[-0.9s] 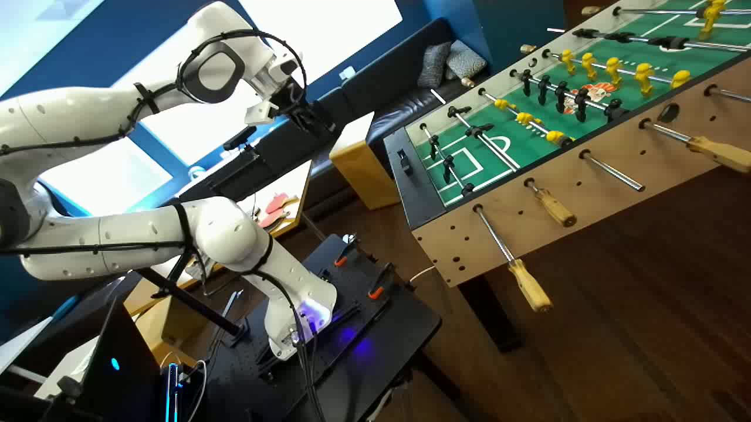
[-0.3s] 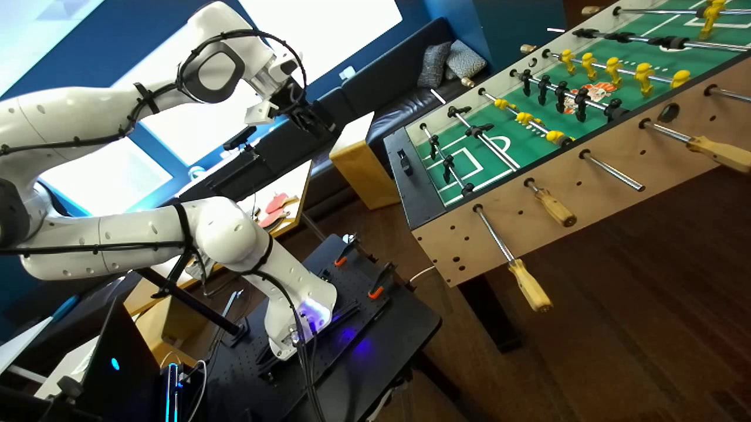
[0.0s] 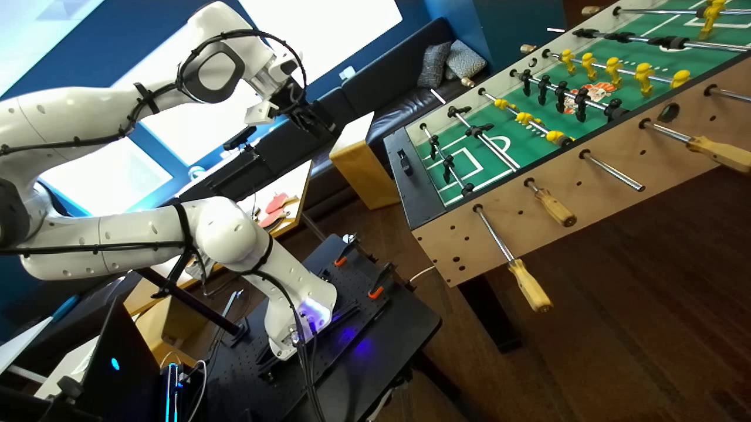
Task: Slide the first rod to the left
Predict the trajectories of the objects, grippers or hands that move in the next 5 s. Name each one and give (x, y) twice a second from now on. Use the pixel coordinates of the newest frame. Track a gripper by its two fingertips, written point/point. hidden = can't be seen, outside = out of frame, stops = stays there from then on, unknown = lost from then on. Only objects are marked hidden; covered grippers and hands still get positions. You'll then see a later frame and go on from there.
gripper: (339, 135)/(321, 136) (339, 135)/(321, 135) (359, 131)/(345, 118) (409, 138)/(402, 114) (429, 153)/(427, 126) (434, 180)/(444, 143) (467, 224)/(489, 183) (498, 259)/(534, 229) (505, 283)/(544, 260) (504, 287)/(542, 265) (503, 301)/(542, 281)

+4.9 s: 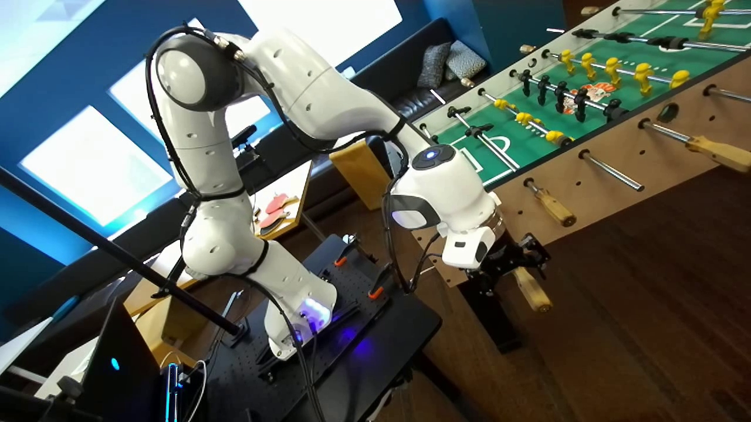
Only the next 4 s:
foosball rod with wooden handle: (486, 218) (486, 218) (486, 218) (482, 213) (474, 201) (467, 191) (465, 188) (463, 185) (461, 183)
gripper: (502, 298)/(541, 277) (516, 306)/(545, 291) (529, 302)/(546, 293) (525, 295)/(542, 286) (516, 279)/(532, 271) (503, 258)/(517, 249) (494, 244)/(507, 235) (487, 233)/(506, 215) (478, 217)/(501, 191)

